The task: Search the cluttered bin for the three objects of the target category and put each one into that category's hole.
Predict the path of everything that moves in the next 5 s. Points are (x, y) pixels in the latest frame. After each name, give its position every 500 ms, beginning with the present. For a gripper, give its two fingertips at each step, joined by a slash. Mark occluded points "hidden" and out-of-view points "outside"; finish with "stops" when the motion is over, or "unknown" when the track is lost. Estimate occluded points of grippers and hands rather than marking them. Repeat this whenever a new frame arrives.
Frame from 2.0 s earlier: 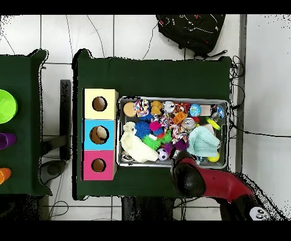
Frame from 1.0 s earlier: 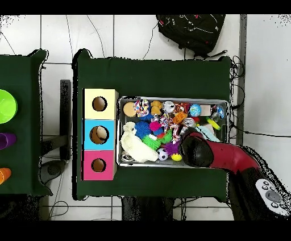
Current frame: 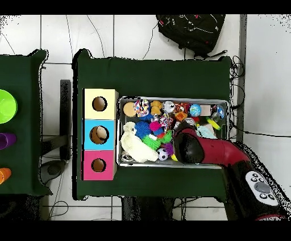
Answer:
multicolored rope knot ball: (166, 122) (164, 121) (163, 122) hidden hidden (164, 124) (165, 125) (170, 124) (176, 126) hidden hidden
gripper: (178, 118)/(186, 121) (174, 119)/(182, 121) (162, 114)/(170, 117) (157, 116)/(165, 118) (162, 116)/(171, 119) (162, 120)/(170, 122) (164, 120)/(164, 120) (178, 124)/(178, 124) (181, 125)/(181, 125) (151, 110)/(151, 110) (111, 115)/(111, 115)

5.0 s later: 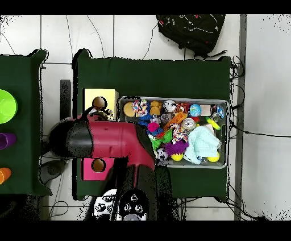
multicolored rope knot ball: hidden (85, 125) (90, 132) (90, 145) (90, 155) (96, 161) (101, 165) (101, 163) (98, 164) (98, 163) (104, 152)
gripper: (115, 114)/(115, 114) (91, 123)/(91, 123) (93, 129)/(93, 129) (95, 143)/(95, 143) (97, 151)/(97, 151) (96, 164)/(96, 164) (111, 162)/(111, 162) (110, 160)/(110, 160) (107, 159)/(107, 159) (106, 160)/(106, 160) (110, 153)/(110, 153)

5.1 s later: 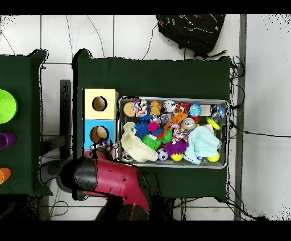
gripper: (115, 148)/(115, 148) (135, 127)/(135, 127) (142, 105)/(142, 105) (147, 94)/(147, 94) (131, 83)/(131, 83) (113, 82)/(113, 82) (108, 78)/(108, 78) (98, 90)/(98, 90) (100, 98)/(100, 98) (110, 96)/(110, 96) (106, 96)/(106, 96)

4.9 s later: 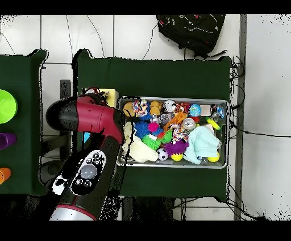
gripper: (107, 96)/(107, 96) (105, 97)/(105, 97) (104, 101)/(104, 101) (101, 101)/(101, 101) (101, 101)/(101, 101) (101, 100)/(103, 103) (101, 99)/(105, 107) (102, 100)/(106, 108) (105, 95)/(109, 104) (103, 83)/(107, 92) (100, 87)/(100, 87)

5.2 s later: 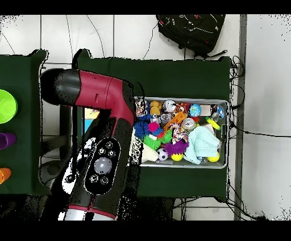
gripper: (99, 88)/(99, 88) (96, 87)/(96, 87) (90, 91)/(90, 91) (86, 97)/(86, 97) (93, 102)/(93, 102) (97, 104)/(97, 104) (103, 99)/(103, 99) (104, 96)/(104, 96) (91, 90)/(91, 90) (83, 101)/(83, 101) (87, 111)/(87, 111)

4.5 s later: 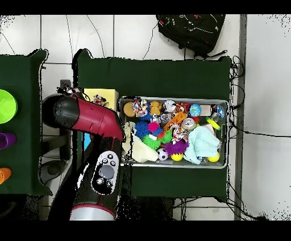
gripper: (83, 100)/(83, 100) (87, 111)/(87, 111) (98, 117)/(98, 117) (111, 108)/(111, 108) (106, 111)/(106, 111) (101, 103)/(101, 103) (103, 95)/(103, 95) (101, 98)/(101, 98) (98, 100)/(98, 100) (91, 103)/(91, 103) (94, 105)/(94, 105)

